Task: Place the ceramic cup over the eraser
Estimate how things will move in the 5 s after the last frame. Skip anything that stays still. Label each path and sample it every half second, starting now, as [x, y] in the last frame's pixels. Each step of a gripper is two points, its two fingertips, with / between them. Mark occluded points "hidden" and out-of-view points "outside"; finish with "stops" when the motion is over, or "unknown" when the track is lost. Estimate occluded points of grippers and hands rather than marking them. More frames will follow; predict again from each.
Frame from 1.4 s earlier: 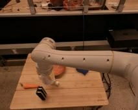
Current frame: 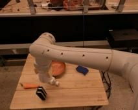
white ceramic cup: [45, 76] [44, 75] [43, 75] [42, 79] [41, 82] [41, 84] [41, 87] [40, 90] stops
robot's right gripper: [42, 74]/[40, 73] [42, 73]/[39, 72] [41, 72]/[39, 72] [40, 74]/[38, 74] [37, 85]/[35, 84] [35, 88]/[33, 88] [35, 88]/[33, 88] [38, 87]/[33, 87] [37, 87]/[35, 87] [37, 87]/[36, 87] [38, 87]/[36, 87]

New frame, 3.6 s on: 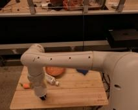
white ceramic cup: [40, 90] [40, 90] [41, 90] [41, 89] [41, 89] [41, 89] [42, 89] stops
robot's right gripper: [40, 87]/[33, 88] [37, 87]/[35, 87] [37, 87]/[36, 87] [38, 87]/[36, 87] [38, 87]/[37, 87] [38, 86]/[37, 86] [38, 86]/[37, 86] [39, 86]/[37, 86] [41, 86]/[35, 86] [41, 85]/[35, 86] [44, 85]/[33, 86]

